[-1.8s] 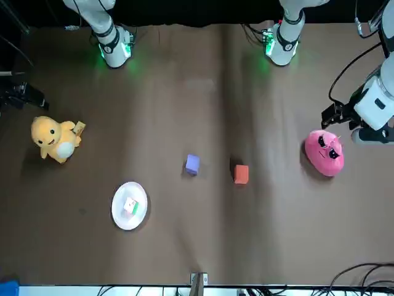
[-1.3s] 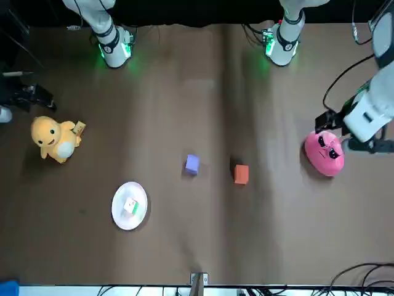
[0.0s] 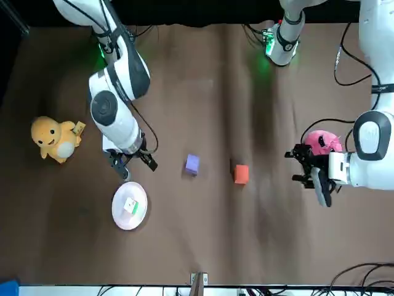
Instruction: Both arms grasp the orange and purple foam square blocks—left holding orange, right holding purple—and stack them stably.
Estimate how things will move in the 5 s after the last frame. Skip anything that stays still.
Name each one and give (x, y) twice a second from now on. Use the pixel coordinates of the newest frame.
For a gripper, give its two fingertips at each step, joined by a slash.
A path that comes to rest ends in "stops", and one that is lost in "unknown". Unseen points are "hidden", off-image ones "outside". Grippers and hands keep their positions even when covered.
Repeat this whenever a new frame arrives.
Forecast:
orange foam block: (241, 175) (241, 175) (241, 175) (241, 175) (241, 175) (241, 175) (241, 175) (241, 175) (241, 173) (237, 177) (219, 173)
left gripper: (154, 171)/(133, 160) (162, 179)/(150, 162) (179, 176)/(175, 156) (185, 174)/(184, 154) (190, 173)/(191, 153) (190, 175)/(192, 155) (191, 177)/(192, 156) (191, 175)/(193, 158) (191, 174)/(194, 160) (189, 176)/(192, 161) (184, 174)/(187, 158)
right gripper: (285, 155)/(292, 178) (260, 167)/(263, 193) (259, 171)/(260, 199) (254, 164)/(254, 190) (249, 159)/(249, 183) (245, 163)/(247, 186) (243, 163)/(244, 186) (241, 162)/(242, 185) (238, 164)/(239, 183) (234, 169)/(235, 186) (217, 165)/(216, 182)

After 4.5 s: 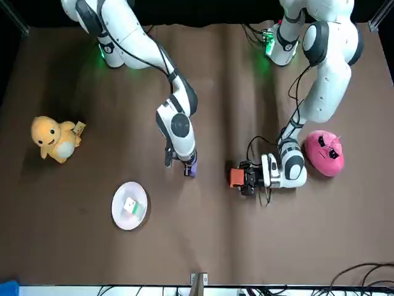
purple foam block: (191, 168) (186, 164) (187, 161) (193, 162) (201, 163) (207, 163) (211, 163) (210, 168) stops
orange foam block: (237, 178) (218, 173) (214, 171) stops
left gripper: (189, 176)/(191, 162) (184, 174)/(187, 158) (183, 173)/(187, 156) (189, 173)/(193, 156) (197, 174)/(201, 157) (204, 173)/(207, 157) (208, 173)/(211, 157) (207, 176)/(210, 162) stops
right gripper: (233, 170)/(235, 186) (215, 165)/(215, 182) (212, 163)/(211, 180) stops

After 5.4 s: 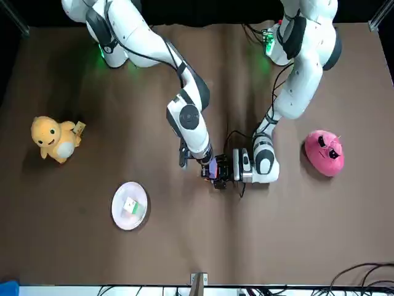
left gripper: (207, 176)/(211, 162) (207, 176)/(211, 162) (207, 176)/(211, 162) (207, 179)/(211, 159) (207, 180)/(211, 158) (207, 181)/(211, 158) (206, 179)/(210, 157) (204, 177)/(208, 156) (199, 176)/(202, 155) (177, 176)/(171, 156) (145, 175)/(129, 157)
right gripper: (209, 163)/(208, 179) (209, 163)/(208, 179) (209, 163)/(208, 179) (209, 163)/(208, 179) (209, 163)/(208, 179) (209, 163)/(208, 179) (209, 163)/(208, 180) (209, 163)/(208, 180) (209, 163)/(208, 181) (210, 162)/(210, 184) (216, 164)/(216, 187)

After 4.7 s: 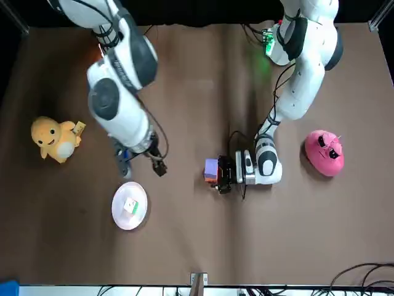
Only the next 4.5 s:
left gripper: (163, 176)/(152, 158) (130, 173)/(109, 156) (85, 156)/(60, 147) (43, 138)/(14, 139) (46, 131)/(19, 131) (46, 126)/(19, 124) (43, 123)/(15, 120) (41, 123)/(13, 121) (41, 119)/(13, 117) (40, 118)/(13, 116)
right gripper: (211, 162)/(211, 186) (221, 166)/(221, 189) (228, 164)/(228, 189) (236, 162)/(235, 189) (243, 154)/(246, 182) (264, 142)/(274, 167) (299, 126)/(320, 144) (321, 112)/(349, 126) (320, 117)/(347, 125) (319, 121)/(345, 125)

